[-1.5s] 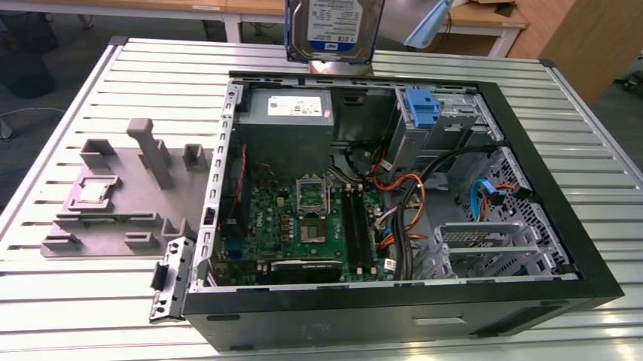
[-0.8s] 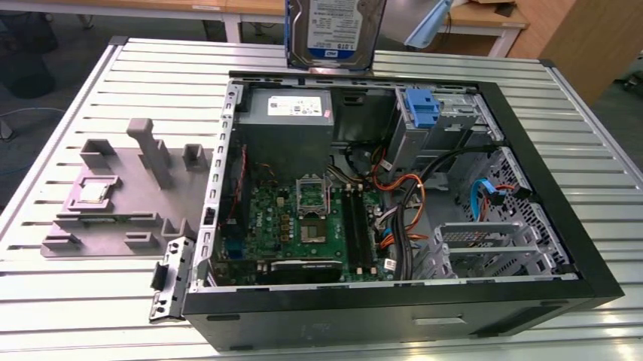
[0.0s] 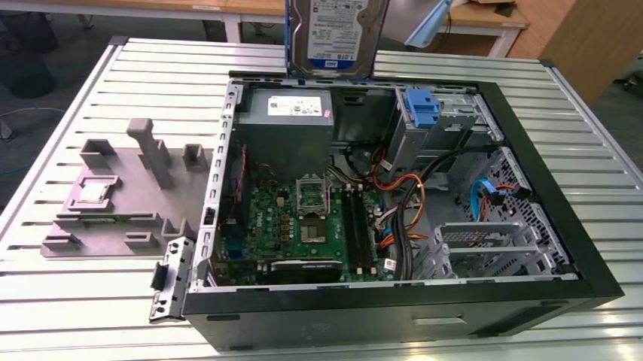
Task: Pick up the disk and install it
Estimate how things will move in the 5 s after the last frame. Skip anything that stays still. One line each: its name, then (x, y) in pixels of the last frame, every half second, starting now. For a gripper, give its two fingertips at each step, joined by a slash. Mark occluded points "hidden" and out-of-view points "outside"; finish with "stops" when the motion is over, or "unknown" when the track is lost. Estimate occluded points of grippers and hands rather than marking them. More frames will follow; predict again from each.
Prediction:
hard disk in blue caddy: (338, 22) (344, 26) (350, 30) (358, 35) (367, 39) (373, 44) (375, 50) (377, 56) (379, 63) (381, 71) (384, 79)
gripper: outside outside outside outside/(368, 3) outside/(379, 8) (381, 1)/(385, 14) (383, 8)/(387, 21) (385, 15)/(389, 29) (387, 23)/(392, 37) (390, 32)/(394, 46) (392, 40)/(397, 56)

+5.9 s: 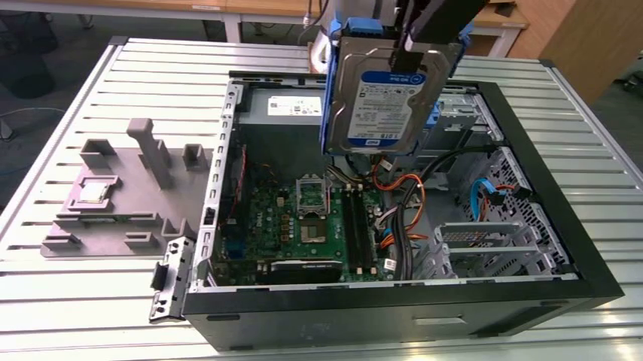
hard disk in blue caddy: (388, 93) (391, 101) (393, 110) (395, 119) (396, 124) (397, 128) (398, 133) (399, 138) (401, 139) (404, 140) (413, 140)
gripper: (397, 54)/(402, 71) (400, 62)/(405, 80) (403, 71)/(409, 89) (406, 80)/(412, 100) (409, 89)/(416, 110) (411, 94)/(418, 115) (412, 99)/(419, 120) (413, 100)/(419, 122) (413, 100)/(419, 122) (415, 100)/(422, 122) (425, 101)/(433, 122)

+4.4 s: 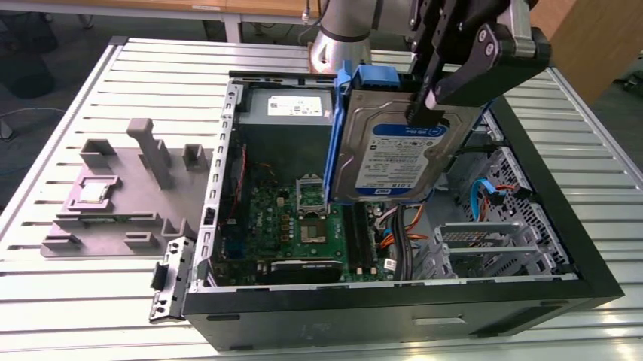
hard disk in blue caddy: (402, 139) (411, 140) (423, 141) (436, 141) (439, 141) (442, 141) (451, 142) (460, 142) (466, 144) (469, 147) (471, 150)
gripper: (414, 100)/(421, 122) (423, 101)/(430, 122) (436, 101)/(444, 123) (450, 101)/(459, 123) (456, 101)/(466, 123) (457, 101)/(466, 123) (464, 101)/(474, 123) (477, 101)/(487, 123) (483, 102)/(493, 124) (486, 106)/(496, 128) (487, 110)/(498, 133)

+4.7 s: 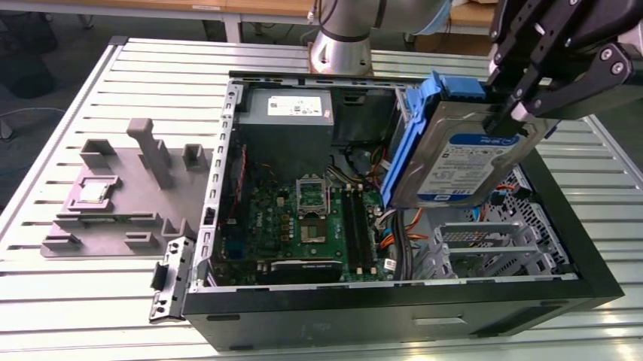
hard disk in blue caddy: (470, 148) (472, 152) (474, 155) (482, 157) (494, 158) (500, 162) (505, 166) (512, 168) (520, 169) (525, 171) (529, 174)
gripper: (487, 107)/(497, 129) (487, 112)/(498, 134) (488, 116)/(499, 138) (497, 118)/(508, 140) (513, 119)/(525, 141) (521, 123)/(534, 145) (525, 128)/(537, 150) (532, 130)/(544, 152) (540, 131)/(554, 153) (543, 134)/(556, 156) (550, 136)/(564, 158)

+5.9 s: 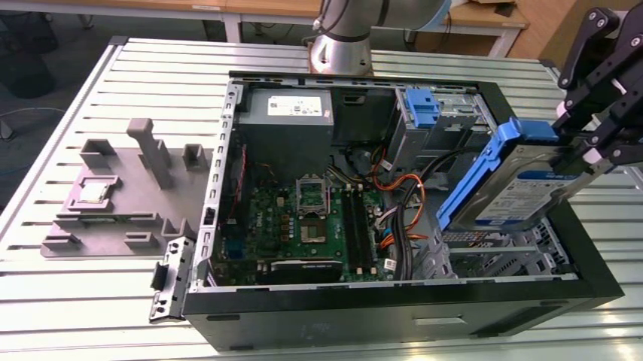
hard disk in blue caddy: (532, 179) (535, 181) (535, 183) (537, 185) (539, 186) (539, 187) (540, 189) stops
gripper: (553, 142)/(566, 165) (554, 145)/(568, 167) (556, 146)/(569, 168) (558, 148)/(572, 170) (559, 150)/(572, 172) (560, 150)/(573, 173) (560, 153)/(573, 175) stops

